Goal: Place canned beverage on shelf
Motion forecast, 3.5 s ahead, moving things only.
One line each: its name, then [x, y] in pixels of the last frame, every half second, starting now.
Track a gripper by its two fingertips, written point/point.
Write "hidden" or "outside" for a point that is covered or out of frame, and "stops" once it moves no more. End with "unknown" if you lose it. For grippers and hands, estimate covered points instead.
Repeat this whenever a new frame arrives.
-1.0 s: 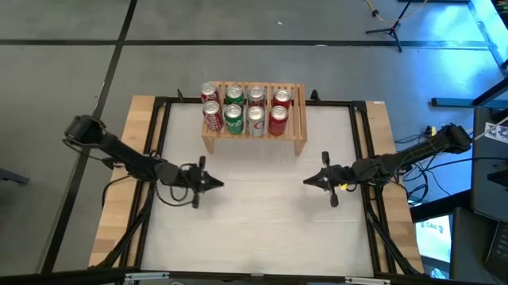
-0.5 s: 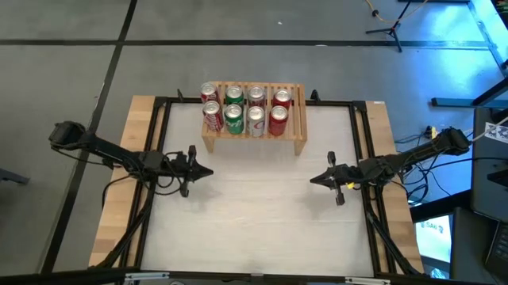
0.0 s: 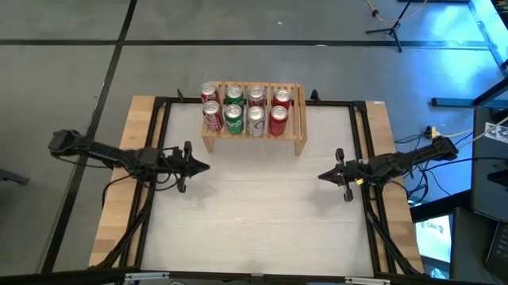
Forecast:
robot's left gripper: [211, 167]/[211, 168] [202, 163]/[202, 163] stops

